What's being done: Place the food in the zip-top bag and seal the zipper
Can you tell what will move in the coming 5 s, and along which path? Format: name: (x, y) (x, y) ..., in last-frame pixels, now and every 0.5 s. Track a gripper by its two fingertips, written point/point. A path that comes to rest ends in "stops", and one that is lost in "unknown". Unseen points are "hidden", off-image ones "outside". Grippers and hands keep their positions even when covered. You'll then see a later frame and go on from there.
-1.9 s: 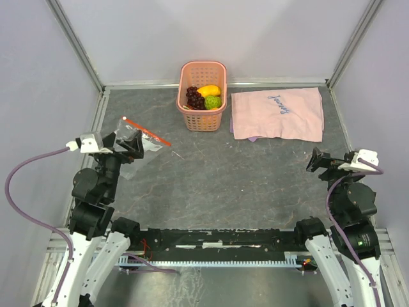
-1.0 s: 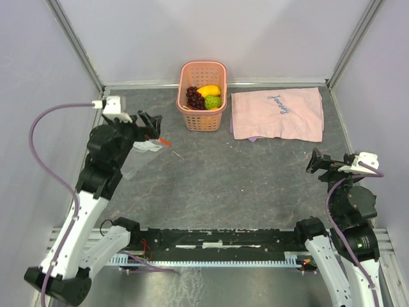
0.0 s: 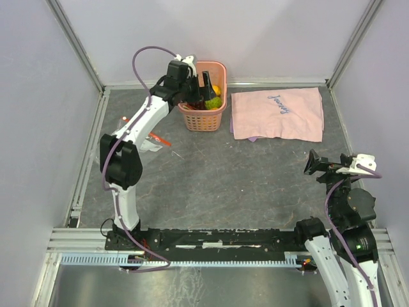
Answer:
pink plastic basket: (202, 96) (198, 108) (195, 120) (194, 124) stops
clear zip-top bag with orange zipper: (133, 147) (133, 147) (133, 147) (133, 147) (133, 147) (133, 147) (131, 147) (129, 148) (121, 154) (123, 154) (150, 134)
toy watermelon slice: (190, 109) hidden hidden (183, 141) stops
purple grape bunch: (195, 98) hidden hidden (185, 127) stops
yellow toy mango: (208, 91) (203, 103) (199, 113) (198, 116) stops
bumpy green toy fruit: (213, 102) (208, 114) (204, 125) (204, 129) stops
orange toy fruit: (213, 111) hidden hidden (204, 140) stops
robot's left gripper: (198, 98)/(216, 96) (206, 122)/(224, 123) (198, 140)/(216, 143) (185, 137)/(205, 140) (138, 129)/(158, 119) (128, 134)/(144, 124) (130, 129)/(143, 122) (134, 132)/(137, 130) (129, 135)/(129, 135) (120, 124)/(120, 124) (152, 118)/(152, 118)
robot's right gripper: (312, 149)/(339, 152) (311, 149)/(338, 152) (311, 149)/(339, 152) (312, 149)/(339, 152) (313, 151)/(340, 153) (310, 151)/(337, 153) (309, 151)/(337, 153) (309, 151)/(336, 153) (307, 151)/(334, 152) (283, 147)/(307, 145) (261, 150)/(279, 144)

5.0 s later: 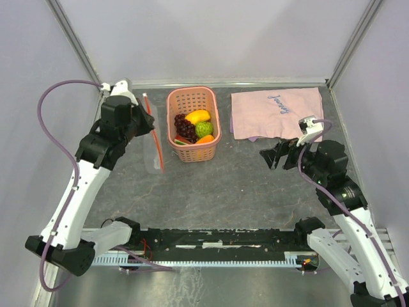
clear zip-top bag with orange zipper: (150, 134) (184, 135) (223, 138) (242, 147) (238, 153) (234, 148) (233, 146) (233, 146) (233, 146) (234, 148) (239, 149)
robot's left gripper: (153, 118)/(153, 118) (194, 120)/(194, 120) (234, 124)/(234, 124) (243, 139)/(243, 139) (244, 137)/(244, 137) (245, 133)/(245, 133) stops
robot's right gripper: (261, 150)/(279, 144) (253, 149)/(269, 143) (259, 144)/(278, 139) (261, 150)/(281, 146) (246, 152)/(263, 149) (243, 152)/(259, 149) (242, 151)/(259, 148) (242, 146)/(259, 144) (241, 145)/(258, 143) (246, 147)/(261, 144) (248, 149)/(254, 147)

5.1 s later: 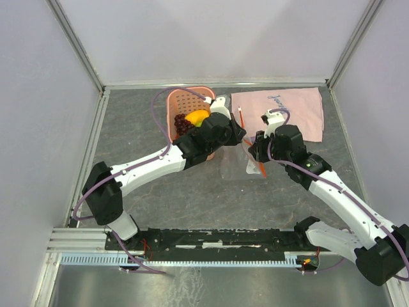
clear zip-top bag with orange zipper: (240, 149) (243, 150) (246, 150) (250, 146) (253, 143) (249, 149) (253, 144) (259, 147) (266, 147) (257, 150) (253, 150)
robot's left gripper: (245, 131)/(245, 131) (241, 132)/(249, 132) (244, 137)/(251, 137) (247, 138)/(247, 138) (247, 139)/(247, 139) (249, 142)/(249, 142) (240, 144)/(240, 144) (241, 146)/(242, 146) (240, 144)/(251, 145) (203, 131)/(216, 129) (182, 139)/(196, 137)
robot's right gripper: (250, 149)/(253, 148) (255, 146)/(255, 146) (256, 144)/(256, 144) (270, 138)/(270, 138) (276, 131)/(279, 131) (264, 136)/(270, 134) (279, 135)/(279, 135) (279, 136)/(279, 136) (278, 137)/(278, 137) (265, 141)/(265, 141) (263, 139)/(263, 139)

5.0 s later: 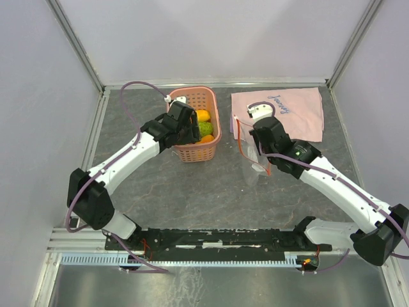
pink plastic basket: (194, 124) (187, 129) (183, 130) (184, 130) (185, 130) (183, 132) (181, 135) stops
clear zip-top bag with orange zipper: (253, 150) (254, 149) (255, 148) (255, 148) (255, 148) (255, 148) (255, 148) (255, 148) (254, 149) (247, 149) (244, 148)
toy watermelon slice: hidden (172, 146) (168, 146) (170, 146) (172, 146) (169, 149) (168, 151) (169, 152) (167, 150) (172, 133) (192, 128)
yellow toy mango: (197, 116) (196, 123) (193, 125) (194, 124) (195, 124) (193, 127) (191, 129) (191, 130) (190, 130) (190, 130) hidden
bumpy green toy fruit: (204, 129) (198, 136) (194, 138) (195, 138) (196, 137) (194, 139) (192, 142) stops
orange toy fruit: (204, 140) (194, 148) (188, 150) (189, 150) (192, 149) (188, 152) (186, 155) stops
robot's left gripper: (183, 139)/(198, 136) (161, 139)/(177, 138) (157, 141)/(173, 139) (164, 141)/(179, 140) (162, 139)/(178, 138) (159, 144)/(175, 143) (160, 150)/(176, 148) (163, 151)/(173, 148) (159, 144)/(169, 140) (158, 129)/(168, 125) (180, 123)/(188, 122)
robot's right gripper: (263, 139)/(263, 139) (263, 140)/(263, 140) (263, 141)/(263, 141) (263, 141)/(263, 141) (263, 141)/(263, 141) (263, 141)/(263, 141) (263, 141)/(263, 141) (262, 141)/(262, 141) (262, 140)/(262, 140) (255, 137)/(255, 137) (251, 137)/(251, 137)

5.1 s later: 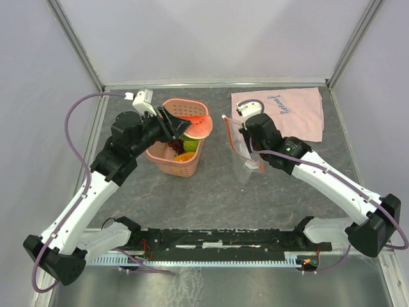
clear zip-top bag with orange zipper: (243, 148) (242, 147) (242, 146) (236, 149) (226, 153) (228, 156) (230, 157) (232, 154) (233, 150) (236, 145) (236, 145)
toy watermelon slice: (195, 127) (218, 138) (223, 142) (222, 144) (218, 146) (222, 149) (227, 150) (231, 155) (232, 162) (230, 160) (226, 156)
robot's left gripper: (183, 123)/(191, 122) (210, 132)/(217, 131) (211, 136)/(220, 135) (212, 133)/(220, 131) (209, 136)/(219, 134) (213, 136)/(223, 135) (213, 140)/(229, 138) (205, 142)/(222, 141) (216, 152)/(221, 152) (224, 137)/(224, 137) (227, 138)/(227, 138)
robot's right gripper: (250, 137)/(250, 137) (247, 136)/(247, 136) (241, 136)/(241, 136) (236, 139)/(236, 139) (233, 141)/(233, 141) (232, 141)/(232, 141) (233, 141)/(233, 141) (237, 139)/(237, 139) (238, 139)/(238, 139) (257, 138)/(257, 138) (249, 135)/(256, 131)

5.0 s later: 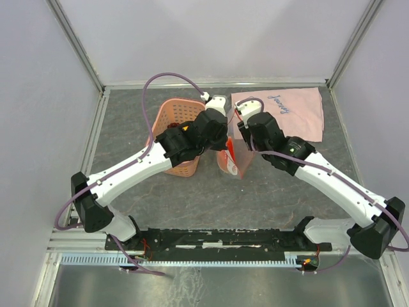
clear zip-top bag with orange zipper: (236, 145) (239, 144) (246, 142) (252, 142) (258, 146) (258, 147) (258, 147) (258, 147) stops
toy watermelon slice: (226, 155) (230, 155) (239, 151) (248, 151) (253, 154) (256, 153) (254, 156) stops
orange toy fruit: hidden hidden hidden hidden (185, 157) (185, 157) (184, 157) (181, 157) (178, 157) (177, 157) (174, 157)
robot's left gripper: (227, 138)/(227, 138) (226, 139)/(226, 139) (228, 137)/(228, 137) (229, 136)/(240, 138) (200, 129)/(219, 130) (170, 136)/(188, 133) (169, 151)/(186, 153) (174, 158)/(191, 161) (174, 163)/(189, 165) (173, 154)/(186, 156) (169, 155)/(183, 156)
robot's right gripper: (248, 135)/(255, 131) (248, 129)/(250, 128) (264, 125)/(264, 125) (268, 125)/(268, 125) (268, 126)/(268, 126) (268, 126)/(268, 126) (267, 128)/(267, 128) (266, 128)/(266, 128) (265, 129)/(265, 129) stops

